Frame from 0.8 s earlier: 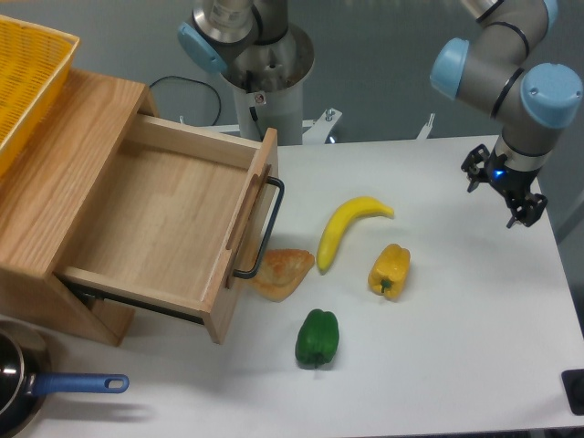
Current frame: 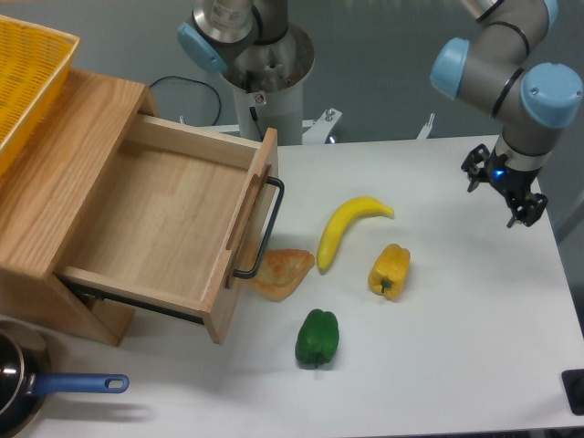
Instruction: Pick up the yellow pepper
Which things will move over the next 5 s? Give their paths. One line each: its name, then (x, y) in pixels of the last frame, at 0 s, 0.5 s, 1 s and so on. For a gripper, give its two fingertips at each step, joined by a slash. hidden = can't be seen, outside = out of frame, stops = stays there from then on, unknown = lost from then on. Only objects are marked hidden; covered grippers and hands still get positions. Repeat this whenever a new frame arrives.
yellow bell pepper: (390, 271) (390, 271) (390, 271) (390, 271) (390, 271) (390, 271) (390, 271) (390, 272) (400, 274) (422, 273) (448, 254)
gripper: (503, 224)/(466, 193) (502, 225)/(464, 194) (492, 226)/(452, 198) (464, 241)/(423, 217) (435, 251)/(394, 229) (422, 266)/(379, 246) (412, 280)/(369, 262) (405, 282)/(369, 267) (402, 277)/(387, 271) (427, 277)/(411, 271) (458, 266)/(442, 258)

